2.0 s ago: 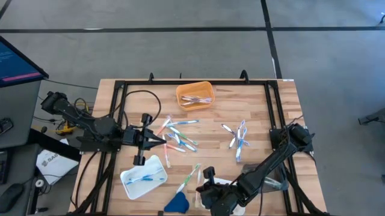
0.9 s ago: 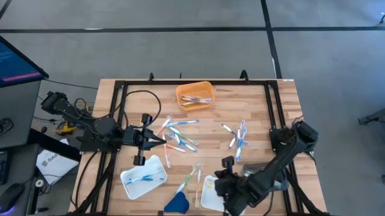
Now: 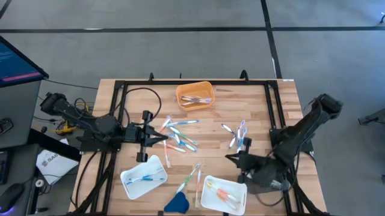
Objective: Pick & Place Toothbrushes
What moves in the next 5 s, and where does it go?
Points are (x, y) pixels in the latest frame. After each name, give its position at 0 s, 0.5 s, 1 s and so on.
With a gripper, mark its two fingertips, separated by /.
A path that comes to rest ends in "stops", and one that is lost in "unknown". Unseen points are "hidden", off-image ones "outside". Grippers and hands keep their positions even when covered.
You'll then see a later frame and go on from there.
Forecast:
robot's left gripper: (169, 137)/(169, 137) (174, 124)/(174, 124) (180, 108)/(180, 108) (186, 102)/(186, 102) (181, 110)/(181, 110) (183, 116)/(183, 120) (183, 119)/(183, 125) (180, 119)/(181, 124) (180, 121)/(181, 126) stops
robot's right gripper: (225, 156)/(225, 156) (219, 134)/(219, 134) (214, 119)/(214, 119) (212, 106)/(212, 106) (214, 97)/(214, 97) (216, 91)/(216, 91) stops

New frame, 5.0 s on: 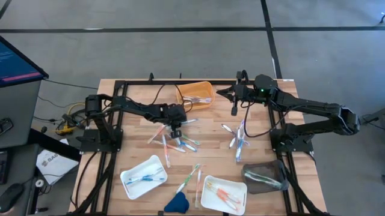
blue and white toothbrush: (182, 123) (186, 127) (190, 132) (191, 140) (179, 162) (165, 171) (150, 171) (144, 173) stops
robot's left gripper: (181, 123)/(181, 123) (190, 121)/(190, 122) (193, 129)/(193, 129) (189, 137)/(189, 138) (177, 160)/(177, 160) (162, 180)/(162, 180) (148, 174)/(148, 174) (139, 177)/(140, 177) (141, 176)/(141, 176) stops
robot's right gripper: (216, 92)/(216, 92) (215, 96)/(215, 96) (213, 103)/(213, 103) (213, 114)/(213, 114) (213, 118)/(213, 118) (215, 134)/(215, 134) (215, 136)/(215, 136) stops

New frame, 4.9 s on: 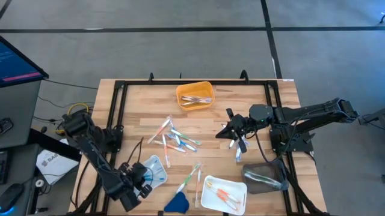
robot's left gripper: (143, 176)/(143, 177) (142, 176)/(144, 178) (139, 175)/(144, 180) (143, 172)/(147, 178) (154, 156)/(157, 163) (162, 137)/(165, 143) (170, 130)/(172, 134) (178, 132)/(178, 136) (180, 128)/(180, 131) (182, 121)/(181, 124) (186, 126)/(185, 129)
robot's right gripper: (216, 137)/(216, 137) (216, 137)/(216, 137) (216, 137)/(216, 137) (216, 137)/(216, 137) (215, 134)/(215, 134) (214, 129)/(214, 129) (213, 126)/(213, 126) (212, 112)/(212, 112) (214, 96)/(214, 96) (218, 86)/(218, 86) (212, 85)/(212, 85)

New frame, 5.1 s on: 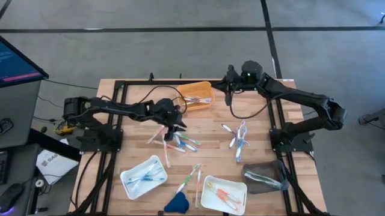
green and white toothbrush: (185, 137) (185, 137) (185, 137) (185, 137) (185, 138) (185, 137) (189, 130) (196, 121) (197, 115) (193, 112) (189, 111)
robot's left gripper: (186, 128)/(185, 130) (184, 132)/(183, 135) (186, 134)/(185, 137) (186, 133)/(184, 140) (184, 135)/(183, 141) (184, 136)/(184, 138) (187, 130)/(187, 132) (191, 121)/(191, 122) (197, 115)/(197, 116) (193, 113)/(193, 114) (185, 111)/(185, 112)
robot's right gripper: (211, 86)/(211, 86) (211, 86)/(211, 86) (211, 86)/(211, 86) (211, 86)/(211, 86) (211, 87)/(211, 87) (211, 87)/(211, 87) (211, 88)/(211, 88) (211, 89)/(211, 89) (209, 92)/(209, 92) (204, 93)/(204, 93) (199, 106)/(199, 106)

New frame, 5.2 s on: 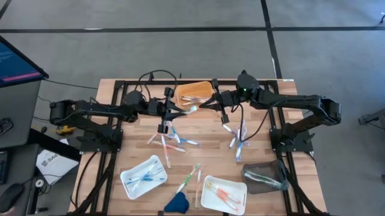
green and white toothbrush: (188, 112) (185, 114) (191, 112) (195, 109) (196, 108) (196, 104) (197, 101) (203, 98) (227, 101) (235, 123) (241, 145)
robot's left gripper: (187, 112)/(186, 113) (185, 115)/(185, 116) (189, 113)/(189, 114) (194, 110)/(193, 111) (195, 108)/(195, 109) (195, 108)/(195, 109) (194, 101)/(194, 107) (182, 98)/(183, 106) (177, 98)/(178, 106) (178, 102)/(178, 110) (177, 118)/(176, 126)
robot's right gripper: (199, 107)/(199, 107) (193, 115)/(193, 114) (194, 115)/(192, 108) (195, 118)/(192, 109) (193, 115)/(192, 108) (192, 111)/(191, 109) (193, 104)/(193, 103) (201, 96)/(201, 95) (224, 102)/(224, 101) (232, 123)/(232, 122) (241, 145)/(241, 144)

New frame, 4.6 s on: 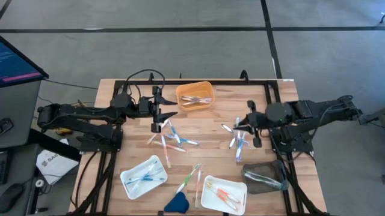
green and white toothbrush: (236, 127) (242, 149) (250, 165) (255, 176) (254, 182) (253, 181) (253, 179) stops
robot's left gripper: (178, 104)/(178, 112) (177, 123)/(175, 131) (174, 159)/(169, 167) (177, 167)/(172, 175) stops
robot's right gripper: (234, 128)/(234, 127) (243, 150)/(243, 149) (255, 161)/(255, 161) (266, 175)/(266, 173) (265, 177)/(264, 175) (259, 185)/(259, 184) (265, 181)/(264, 180) (262, 181)/(262, 180) stops

